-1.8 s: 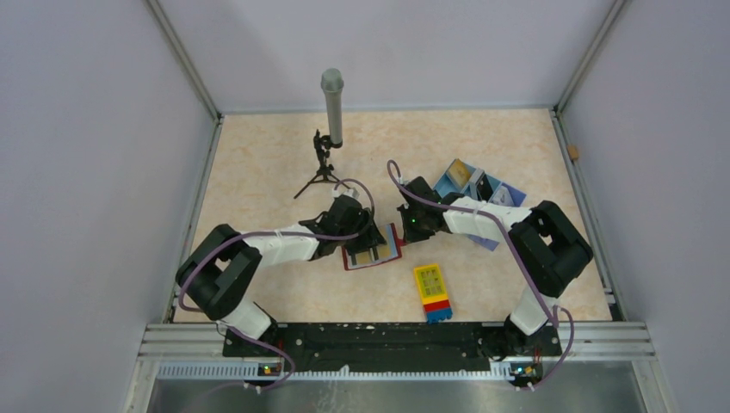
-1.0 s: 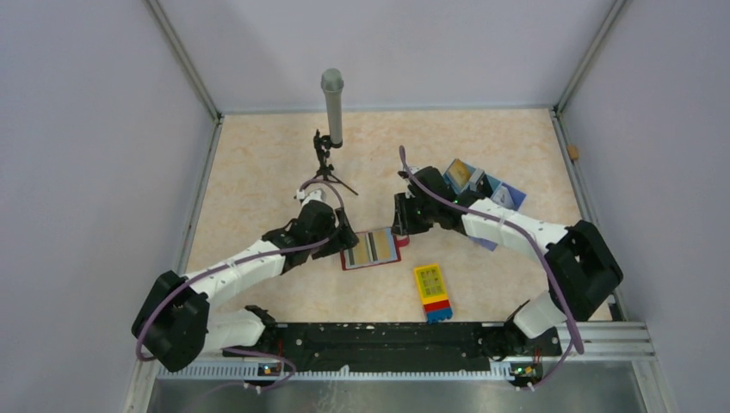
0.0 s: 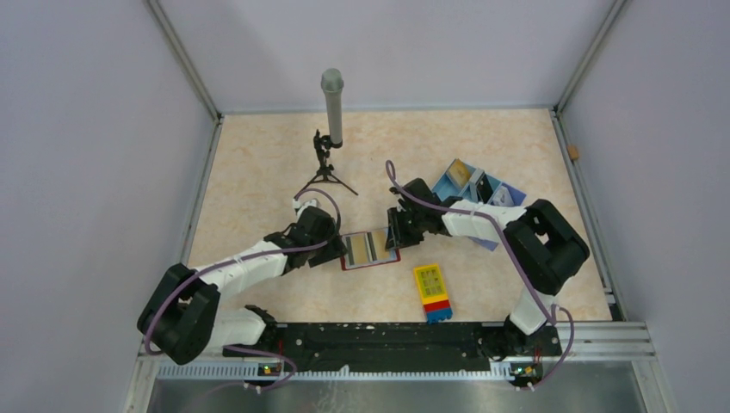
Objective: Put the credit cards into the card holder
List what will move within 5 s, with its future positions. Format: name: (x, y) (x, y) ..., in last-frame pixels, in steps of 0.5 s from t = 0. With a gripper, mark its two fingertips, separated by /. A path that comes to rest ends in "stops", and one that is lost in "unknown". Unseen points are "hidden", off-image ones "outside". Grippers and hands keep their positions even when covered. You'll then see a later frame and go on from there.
robot's right gripper: (386, 248)/(392, 248) (387, 247)/(391, 247) (386, 244)/(391, 244) (386, 247)/(389, 247) (384, 248)/(387, 247) (385, 247)/(389, 247) (385, 247)/(387, 247) (383, 248)/(385, 248) (375, 245)/(378, 245) stops

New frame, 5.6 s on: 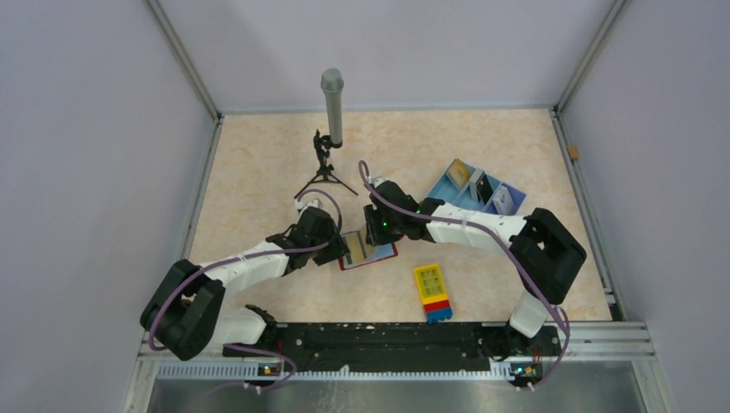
robot's left gripper: (338, 255)/(348, 251) (339, 255)/(349, 250) (326, 258)/(339, 251) (296, 239)/(324, 225) (264, 206)/(299, 198) (260, 208)/(295, 201) stops
robot's right gripper: (367, 241)/(373, 240) (357, 247)/(361, 245) (351, 251)/(359, 248) (380, 222)/(401, 215) (459, 179)/(482, 184) (462, 183)/(484, 189) (466, 176)/(485, 182) (465, 172)/(479, 178) stops

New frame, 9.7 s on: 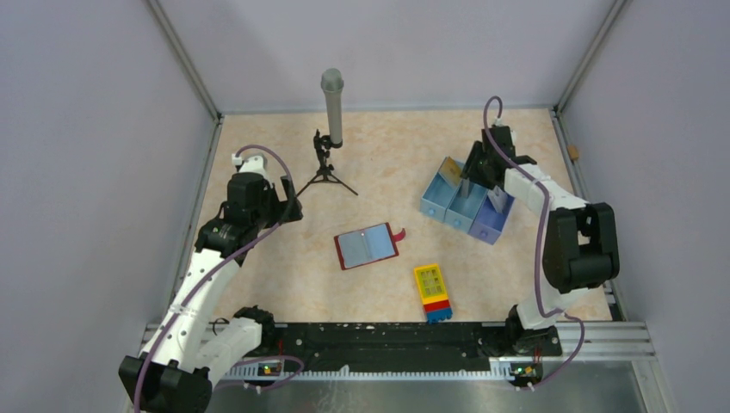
robot's left gripper: (265, 212)/(298, 205) (267, 212)/(300, 205) (268, 213)/(301, 206) (270, 213)/(302, 206) (270, 213)/(302, 206) (269, 213)/(302, 206) (269, 213)/(302, 206) (270, 213)/(302, 206) (285, 209)/(315, 206) stops

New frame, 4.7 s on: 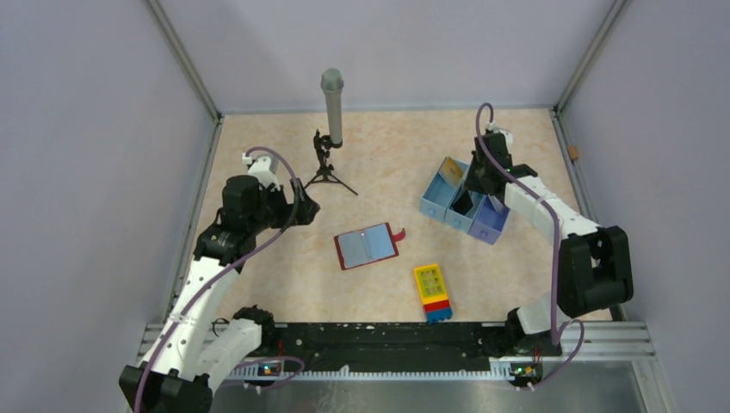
black credit card: (462, 202) (463, 203) (463, 203) (464, 204) (465, 205) (466, 205) (467, 205) (469, 202) (477, 195) (431, 193) (392, 198)
robot's left gripper: (287, 208)/(317, 205) (285, 208)/(316, 205) (285, 207)/(315, 205) (285, 208)/(315, 205) (285, 208)/(315, 205) (285, 208)/(315, 205) (285, 208)/(315, 205) (285, 208)/(315, 205) (295, 208)/(323, 208) (339, 212)/(354, 213) (373, 210)/(379, 213)
robot's right gripper: (469, 183)/(472, 184) (472, 187)/(472, 188) (477, 186)/(478, 186) (474, 187)/(478, 188) (472, 192)/(478, 193) (472, 191)/(479, 192) (468, 197)/(475, 197) (469, 195)/(470, 195) (475, 173)/(475, 173) (434, 179)/(434, 179) (397, 183)/(397, 183)

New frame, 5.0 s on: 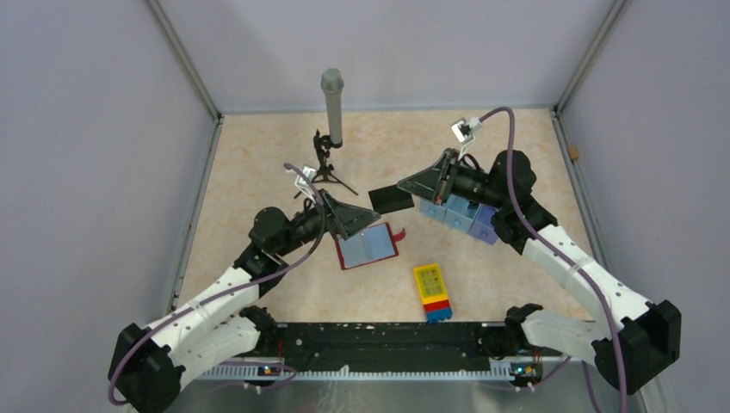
black credit card: (391, 199) (390, 210) (394, 241) (394, 260) (393, 258) (384, 249) (378, 245) (374, 245) (372, 245) (367, 241) (366, 241)
robot's left gripper: (373, 210)/(379, 213) (384, 215)/(384, 215) (385, 250)/(385, 250) (383, 261)/(383, 261) (381, 255)/(384, 257) (332, 242)/(355, 234) (324, 253)/(342, 244) (326, 253)/(341, 245) (331, 253)/(344, 246) stops
robot's right gripper: (397, 183)/(397, 183) (396, 190)/(396, 190) (392, 225)/(398, 217) (391, 254)/(393, 248) (391, 257)/(391, 257) (382, 245)/(382, 245) (377, 240)/(377, 240) (375, 243)/(375, 243) (372, 244)/(372, 244) (368, 239)/(368, 239) (366, 239)/(366, 239)

